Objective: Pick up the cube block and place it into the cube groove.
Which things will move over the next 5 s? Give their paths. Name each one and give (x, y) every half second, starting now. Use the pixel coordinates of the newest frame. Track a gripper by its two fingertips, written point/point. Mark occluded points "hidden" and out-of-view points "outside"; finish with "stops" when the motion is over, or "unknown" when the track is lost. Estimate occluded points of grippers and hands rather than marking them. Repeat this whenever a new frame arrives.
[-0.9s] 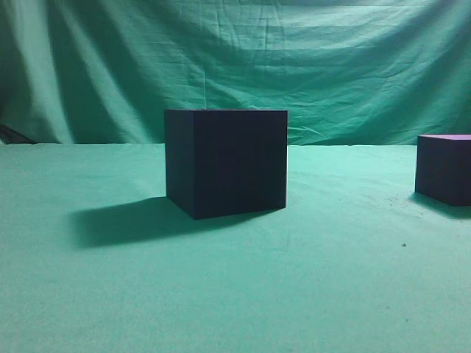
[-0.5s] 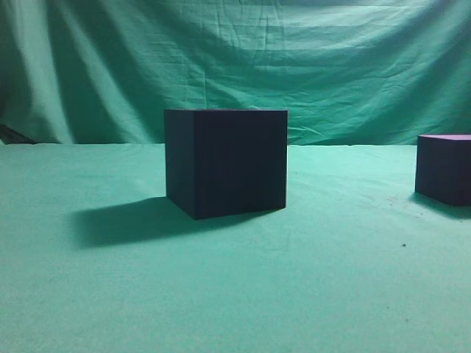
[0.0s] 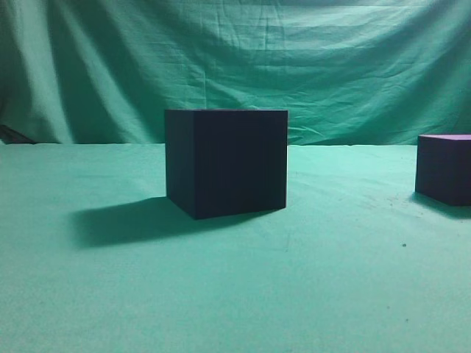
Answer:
small purple cube block: (450, 169) (450, 169) (450, 169) (450, 169) (450, 169) (450, 169) (412, 94) (313, 59) (234, 67) (229, 90) hidden
black robot gripper: outside outside outside outside (447, 120)/(470, 121) (433, 163)/(470, 163) (386, 97)/(443, 96) (284, 60)/(346, 62) (204, 64)/(266, 67) (193, 78)/(265, 81) (182, 65)/(273, 72)

